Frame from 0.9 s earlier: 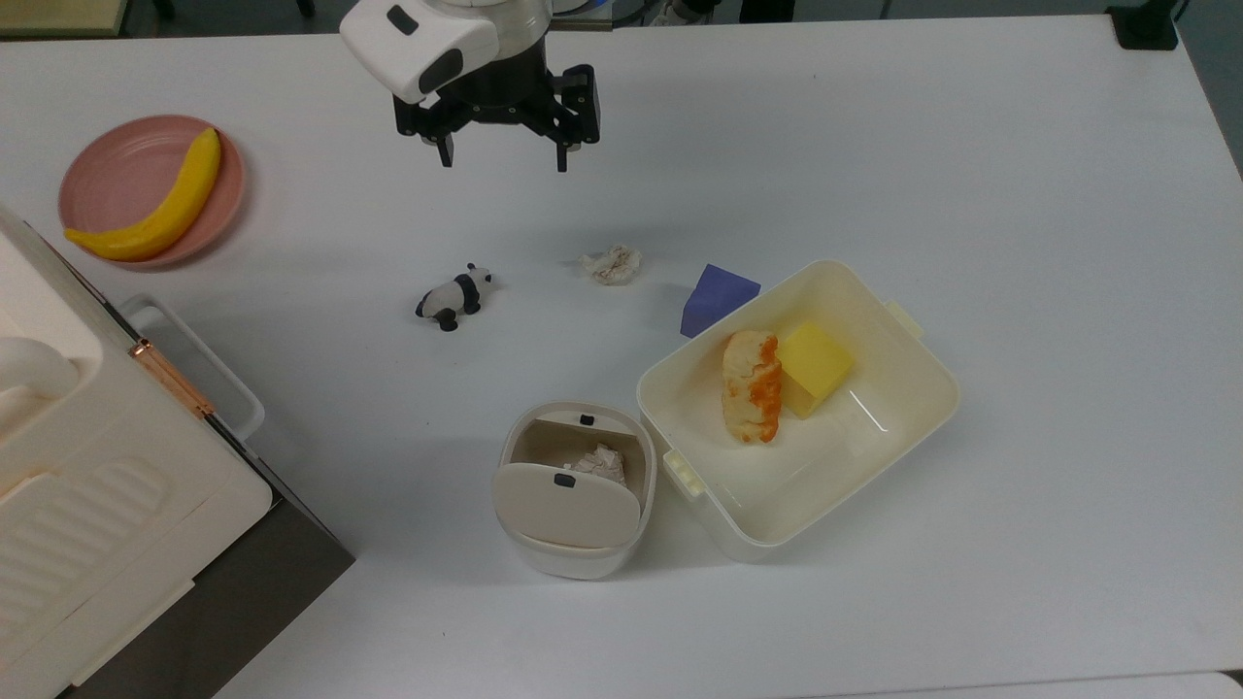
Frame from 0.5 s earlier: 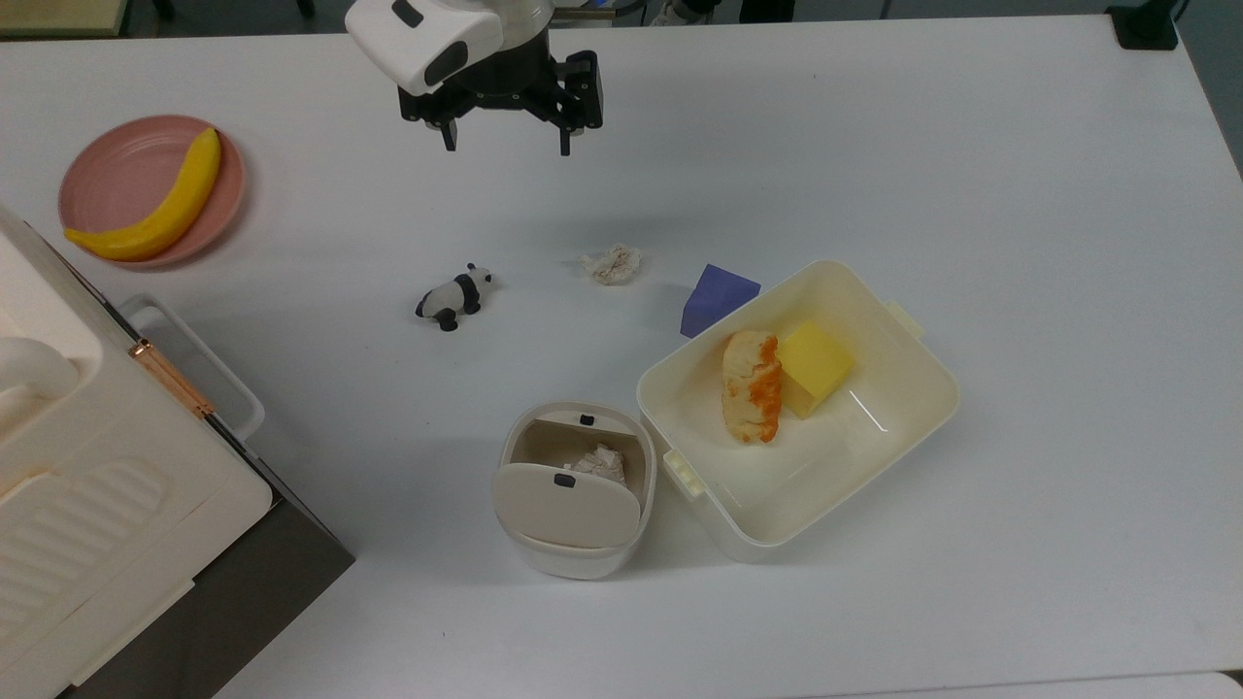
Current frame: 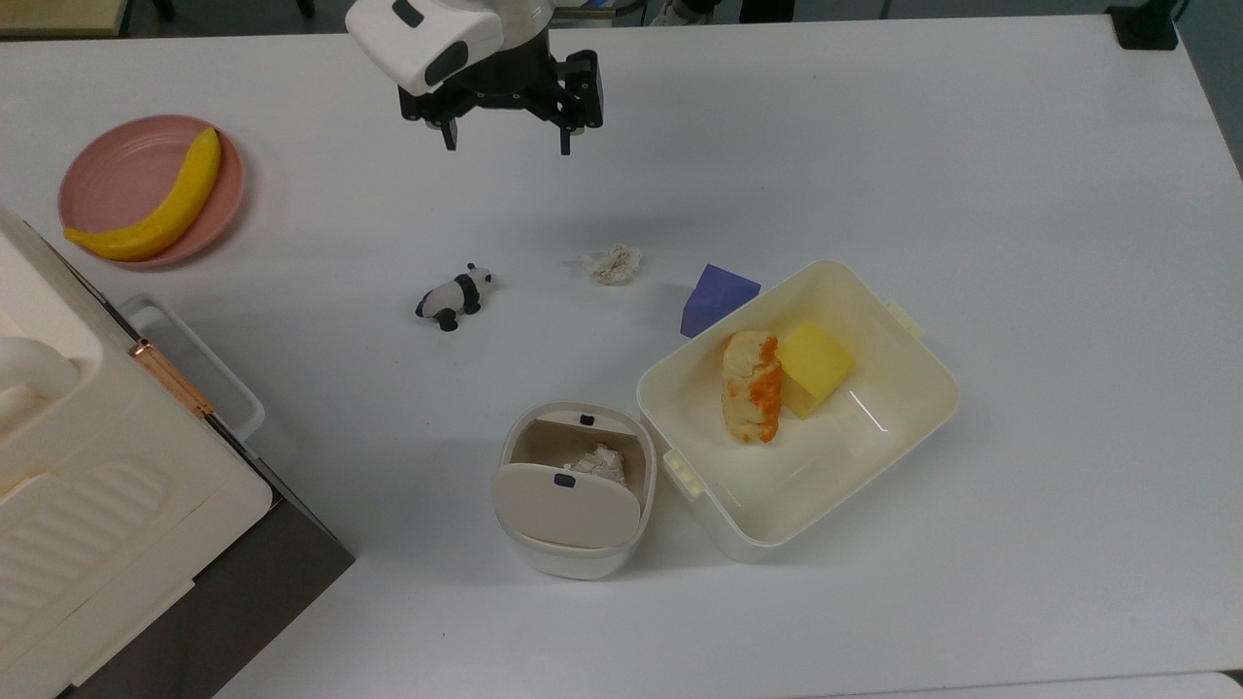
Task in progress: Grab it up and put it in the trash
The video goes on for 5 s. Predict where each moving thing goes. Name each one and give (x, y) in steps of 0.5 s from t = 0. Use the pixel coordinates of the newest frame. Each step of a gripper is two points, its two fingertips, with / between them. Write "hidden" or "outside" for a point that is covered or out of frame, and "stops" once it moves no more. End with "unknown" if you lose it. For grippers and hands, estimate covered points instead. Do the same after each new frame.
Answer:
crumpled white paper: (612, 264) (612, 264) (612, 264) (612, 264) hidden (617, 279) (555, 313) (544, 399) hidden hidden hidden
black robot gripper: (451, 150)/(565, 153) (474, 158)/(576, 160) (551, 200)/(642, 194) (577, 266)/(650, 256) (603, 282)/(639, 270) (608, 288)/(625, 282) (544, 328)/(567, 329) (519, 379)/(562, 391) (487, 405)/(574, 435) (485, 331)/(591, 359) (435, 179)/(548, 190)

